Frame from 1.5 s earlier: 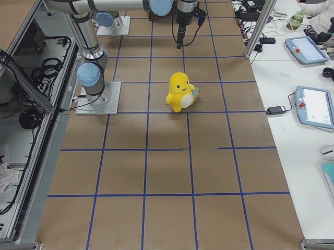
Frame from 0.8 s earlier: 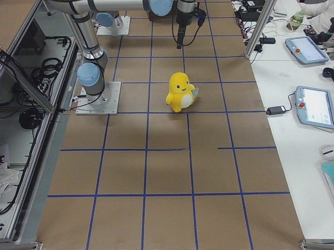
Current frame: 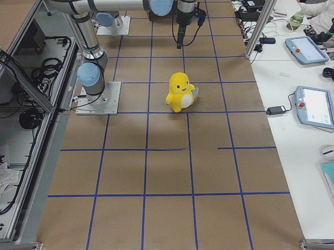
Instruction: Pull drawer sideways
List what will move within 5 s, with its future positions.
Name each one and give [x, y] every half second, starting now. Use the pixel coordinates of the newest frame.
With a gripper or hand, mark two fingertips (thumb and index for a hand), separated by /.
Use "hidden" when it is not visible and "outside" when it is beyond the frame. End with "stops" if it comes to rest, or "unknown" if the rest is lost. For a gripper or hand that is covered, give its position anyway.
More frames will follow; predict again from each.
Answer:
robot's left gripper: outside outside/[177, 3] [173, 4]/[173, 14] [169, 4]/[167, 15] outside/[168, 8] outside/[169, 7] outside/[169, 4] outside/[170, 2] outside/[172, 2] stops

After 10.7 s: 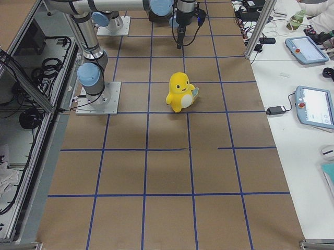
human hand: outside outside outside outside [305, 134]/[300, 135] outside outside [326, 133]/[322, 136] outside outside outside
robot's left gripper: [176, 2]/[174, 5] [178, 1]/[176, 4] [177, 2]/[175, 6] [176, 3]/[175, 6] [177, 2]/[175, 6] [177, 3]/[176, 6] [178, 3]/[175, 6] outside/[175, 10] outside/[174, 8] outside/[172, 1] outside

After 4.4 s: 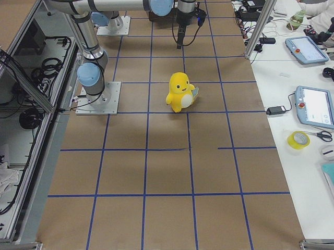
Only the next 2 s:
robot's left gripper: outside/[172, 2] outside outside stops

